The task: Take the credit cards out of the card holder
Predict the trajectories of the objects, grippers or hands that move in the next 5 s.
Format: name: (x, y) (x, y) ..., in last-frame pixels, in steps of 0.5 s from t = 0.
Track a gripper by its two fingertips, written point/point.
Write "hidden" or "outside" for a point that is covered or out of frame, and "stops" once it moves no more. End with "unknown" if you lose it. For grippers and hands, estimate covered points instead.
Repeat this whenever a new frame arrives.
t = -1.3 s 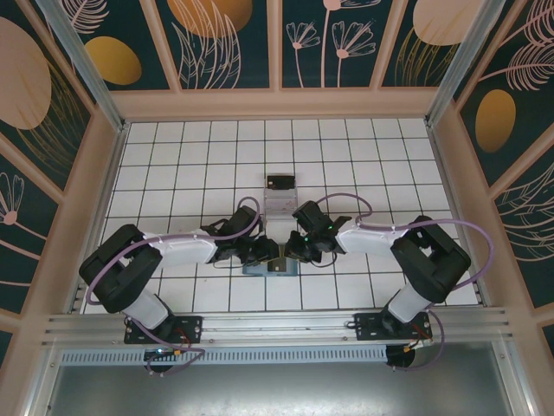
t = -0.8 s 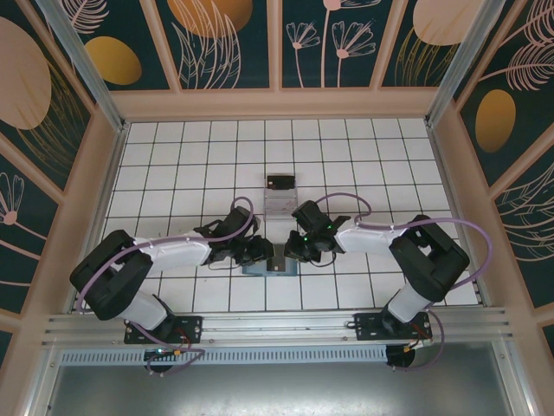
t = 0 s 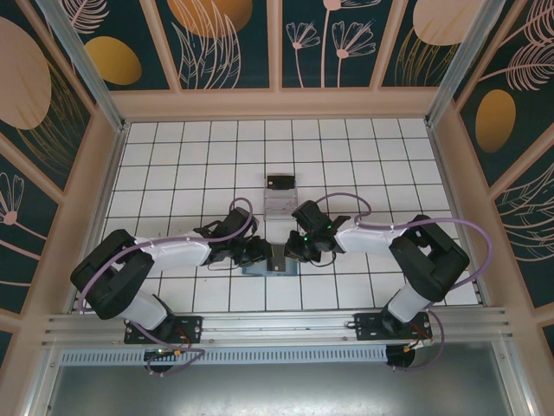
black credit card: (276, 257) (275, 256) (271, 253) (266, 241) (268, 224) (270, 207) (271, 184) (277, 176) (278, 177) (276, 179) (278, 182)
robot's left gripper: (265, 257)/(271, 255) (269, 258)/(272, 257) (264, 254)/(265, 253) (259, 235)/(260, 235) (267, 208)/(268, 208) (278, 199)/(278, 199) (277, 180)/(277, 181) (282, 174)/(282, 175) (281, 179)/(281, 180) (274, 181)/(274, 182) (281, 184)/(281, 187)
robot's right gripper: (287, 255)/(290, 256) (287, 255)/(290, 256) (287, 255)/(290, 256) (290, 255)/(293, 256) (301, 238)/(306, 240) (315, 230)/(320, 232) (319, 233)/(324, 235) stops

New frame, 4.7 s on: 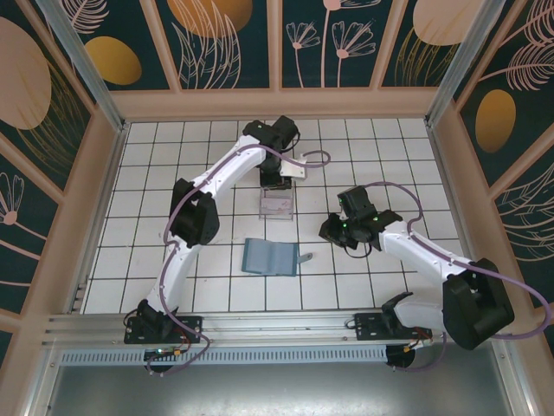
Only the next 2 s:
robot's left gripper: (274, 184)/(275, 185) (281, 175)/(282, 184) (281, 153)/(285, 167) (211, 161)/(239, 176) (150, 201)/(181, 199)
robot's right gripper: (323, 234)/(327, 236) (323, 235)/(327, 237) (318, 235)/(326, 239) (343, 210)/(371, 220) (378, 193)/(406, 202)

